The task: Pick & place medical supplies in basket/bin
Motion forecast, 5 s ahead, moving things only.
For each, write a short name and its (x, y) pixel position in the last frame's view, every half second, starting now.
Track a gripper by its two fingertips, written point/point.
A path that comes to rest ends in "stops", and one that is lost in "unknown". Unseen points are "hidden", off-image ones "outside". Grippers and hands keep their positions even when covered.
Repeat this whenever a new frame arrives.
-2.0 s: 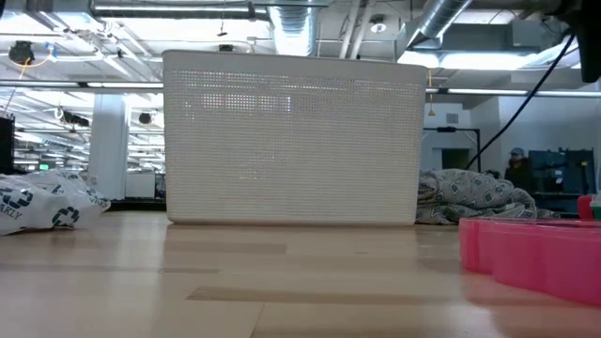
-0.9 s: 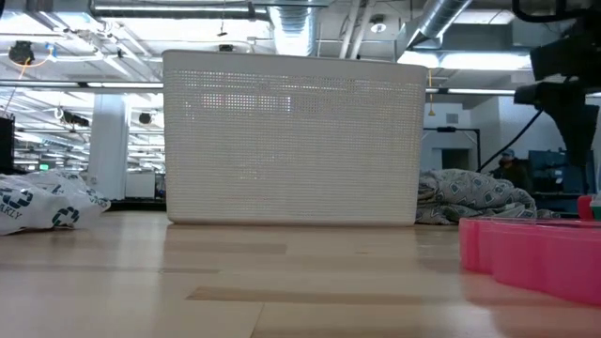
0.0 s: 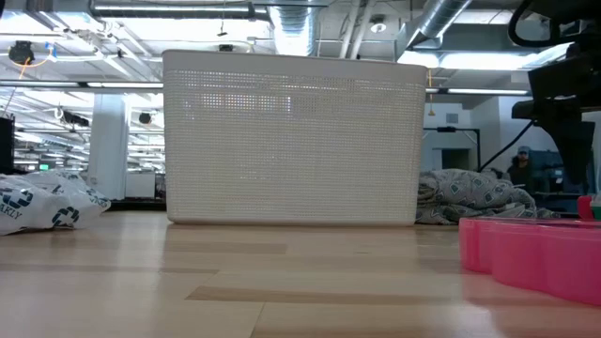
green and white box with red tab: (595, 210) (595, 210) (593, 210) (597, 210) hidden hidden hidden hidden (599, 209) (578, 183) (516, 86)
pink flower-shaped pill organizer: (549, 257) (549, 257) (549, 257) (549, 257) (549, 257) (549, 257) (549, 257) (549, 257) (549, 257) (507, 262) (338, 281)
robot's right gripper: outside/(582, 185) outside/(574, 185) outside/(579, 192) outside/(586, 194) outside/(591, 197) outside/(598, 198) outside/(594, 197) outside outside outside (405, 81)/(404, 81)

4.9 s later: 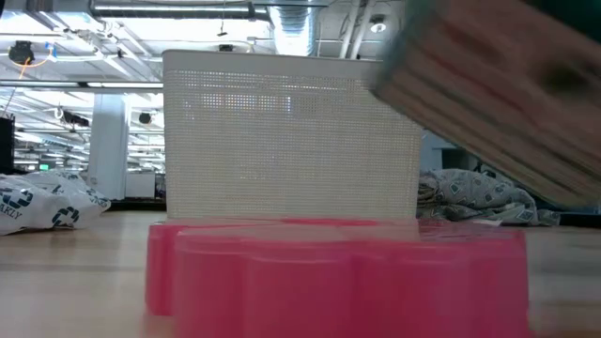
green and white box with red tab: (516, 86) hidden (302, 47) hidden hidden hidden hidden hidden hidden hidden hidden
pink flower-shaped pill organizer: (338, 281) (337, 281) (336, 281) (336, 281) (336, 281) (336, 281) (336, 281) (336, 281) (331, 280) (322, 279) (313, 278)
robot's left gripper: outside outside outside outside outside outside outside (106, 23)/(100, 10) (70, 91)/(62, 77) (48, 73)/(37, 56) (56, 72)/(47, 55)
robot's right gripper: (462, 122)/(460, 123) outside (324, 32)/(324, 32) (325, 163)/(325, 163) (310, 180)/(313, 179) (315, 116)/(318, 120) (340, 42)/(342, 55) outside/(351, 2) outside/(341, 3) (335, 182)/(317, 184) (323, 211)/(308, 200)

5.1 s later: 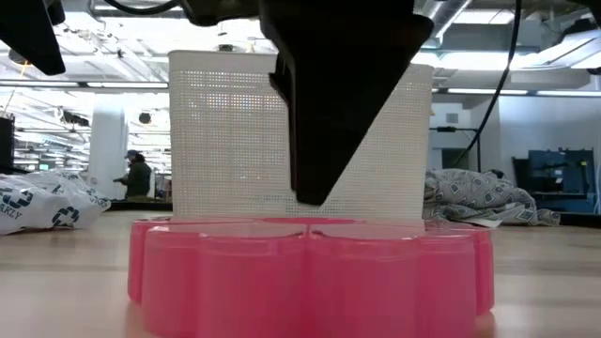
pink flower-shaped pill organizer: (311, 278) (356, 281) (402, 284) (413, 284) (413, 284) (416, 282) (414, 281) (420, 213) (394, 78) (367, 8) (342, 32)
robot's left gripper: (56, 72)/(46, 55) (52, 71)/(42, 54) (53, 71)/(42, 54) (53, 71)/(42, 53) (53, 71)/(42, 53) (53, 71)/(42, 53) (52, 71)/(42, 53) (54, 71)/(43, 53) (53, 72)/(42, 55) (52, 78)/(43, 63) (69, 76)/(60, 63)
robot's right gripper: (313, 193)/(302, 187) (291, 207)/(287, 197) (343, 217)/(314, 211) (360, 187)/(323, 190) (340, 194)/(306, 191) (365, 230)/(325, 218) (365, 281)/(325, 257) (363, 232)/(332, 222) (372, 127)/(351, 130) outside/(340, 10) (340, 46)/(347, 53)

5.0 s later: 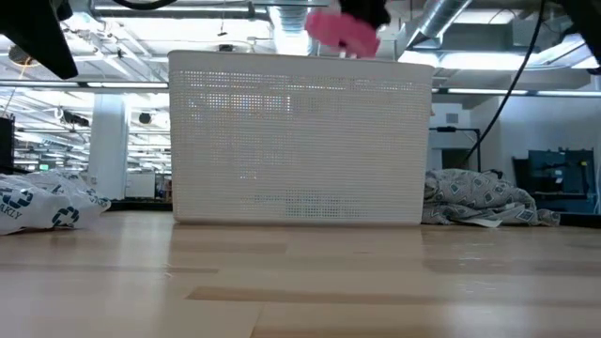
robot's left gripper: (69, 76)/(60, 63) (62, 81)/(53, 70) (56, 85)/(44, 77) outside outside outside outside outside outside outside outside
robot's right gripper: (340, 46)/(347, 53) (325, 141)/(334, 143) (331, 170)/(340, 171) (334, 165)/(342, 168) (331, 164)/(339, 167) (334, 166)/(341, 166) (335, 65)/(344, 77) outside outside outside outside

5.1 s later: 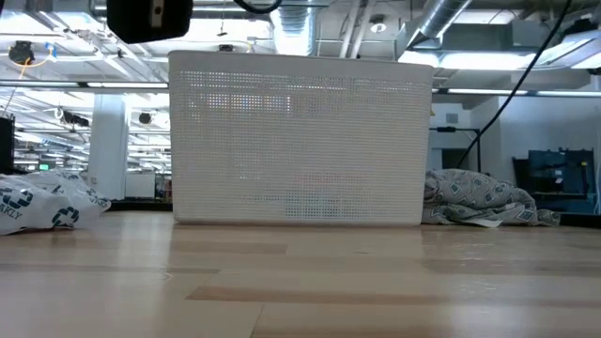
white plastic bag with recycling symbols: (45, 202) (45, 202) (45, 202) (45, 202) (45, 202) (45, 202) (45, 202) (48, 202) (38, 200) (43, 201) (27, 192)
robot's left gripper: outside (289, 28)/outside (303, 57)/(317, 34) outside outside outside outside outside outside outside outside

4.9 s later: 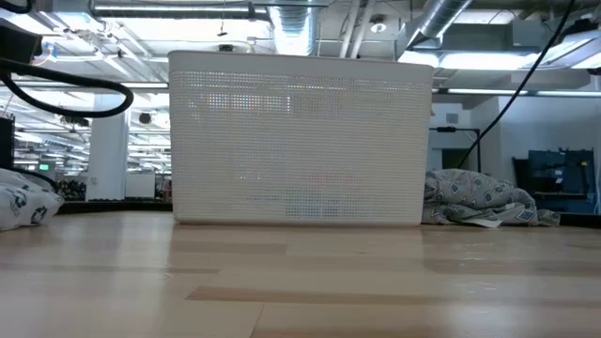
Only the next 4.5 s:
white plastic bag with recycling symbols: (19, 200) (61, 160) (172, 59) (249, 18) hidden hidden hidden hidden hidden hidden
robot's left gripper: outside (20, 109)/(20, 109) outside outside outside (254, 59)/(254, 59) (276, 85)/(278, 86) (234, 18)/(236, 19) outside (160, 39)/(157, 36)

